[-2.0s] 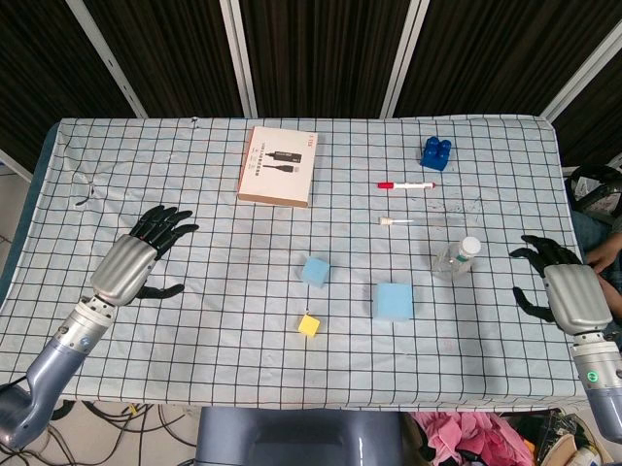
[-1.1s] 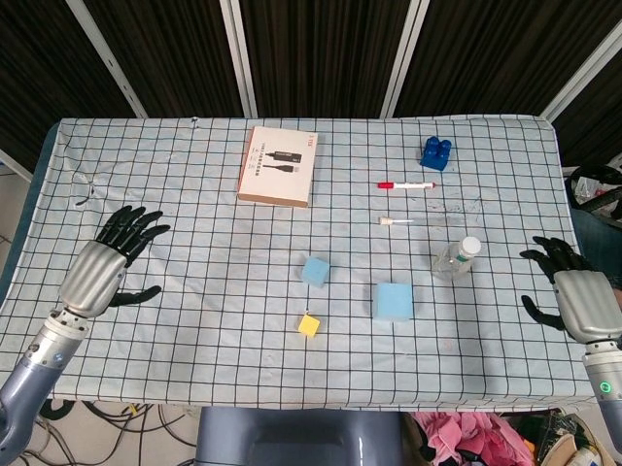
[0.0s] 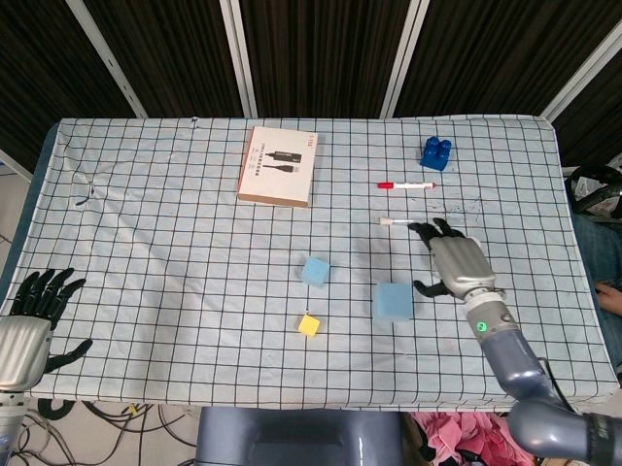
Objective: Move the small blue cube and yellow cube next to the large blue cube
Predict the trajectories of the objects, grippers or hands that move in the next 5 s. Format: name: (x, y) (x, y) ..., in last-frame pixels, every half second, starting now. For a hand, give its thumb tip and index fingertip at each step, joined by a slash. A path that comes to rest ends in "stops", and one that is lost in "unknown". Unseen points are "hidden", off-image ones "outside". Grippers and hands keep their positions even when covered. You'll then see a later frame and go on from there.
small light blue cube: (315, 272) (315, 272) (315, 272) (315, 272) (315, 272) (314, 271) (313, 270) (322, 269) (337, 289) (349, 299) (354, 299)
left robot hand: (91, 341)/(86, 281) (92, 340)/(87, 280) (88, 337)/(80, 277) (84, 336)/(74, 275) (81, 334)/(69, 273) stops
right robot hand: (414, 282)/(408, 226) (356, 288)/(352, 230) (329, 289)/(329, 231) (315, 293)/(316, 235) (308, 288)/(310, 231) (306, 285)/(306, 231) (304, 283)/(303, 233) (313, 282)/(308, 233) (330, 302)/(318, 253) (342, 312)/(328, 263) (348, 313)/(334, 265)

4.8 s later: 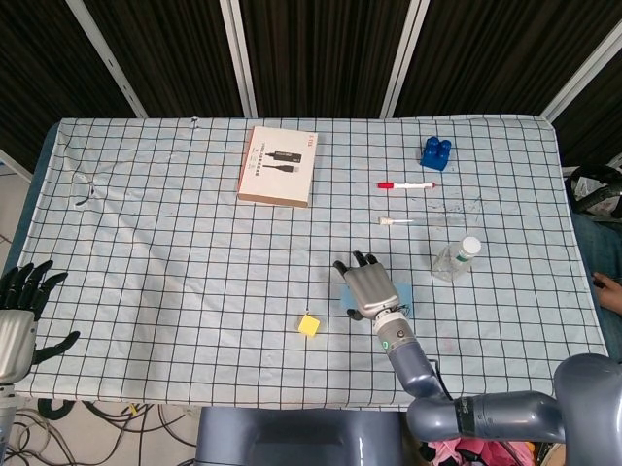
right robot hand: (348, 312)/(334, 263) (348, 314)/(334, 268) (354, 314)/(338, 268) (356, 314)/(340, 269) (358, 315)/(341, 269) (359, 315)/(343, 270) (360, 315)/(343, 273) (359, 316)/(342, 273) (356, 317)/(339, 272) (346, 322)/(328, 273) (323, 336)/(307, 282)

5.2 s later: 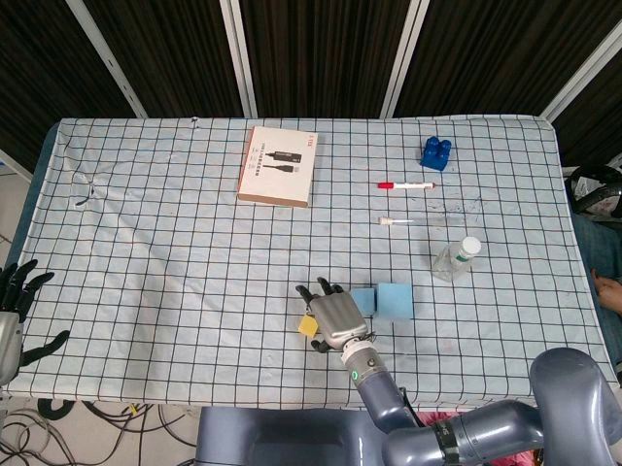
yellow cube: (309, 325) (309, 325) (309, 325) (309, 325) (311, 326) (310, 327) (309, 326) (312, 317) (319, 300) (323, 298) (332, 300)
left robot hand: (68, 331)/(54, 274) (65, 331)/(48, 273) stops
right robot hand: (312, 342)/(296, 287) (303, 339)/(290, 285) (303, 338)/(291, 285) (306, 335)/(293, 283) (308, 336)/(295, 284) (306, 337)/(293, 287) (305, 335)/(292, 288) (308, 326)/(294, 283) (317, 310)/(300, 269) (322, 307)/(302, 268) (331, 310)/(311, 271)

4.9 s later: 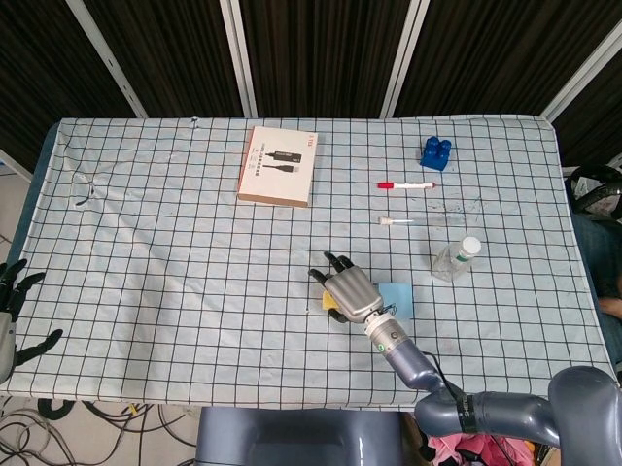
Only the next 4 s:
yellow cube: (330, 300) (339, 300) (343, 301) stops
right robot hand: (329, 310)/(309, 271) (337, 310)/(316, 273) (342, 311)/(321, 274) (345, 311)/(324, 274) (344, 312)/(323, 275) (342, 314)/(320, 276) (372, 318)/(355, 277) (451, 328)/(448, 279) (530, 337)/(540, 280)

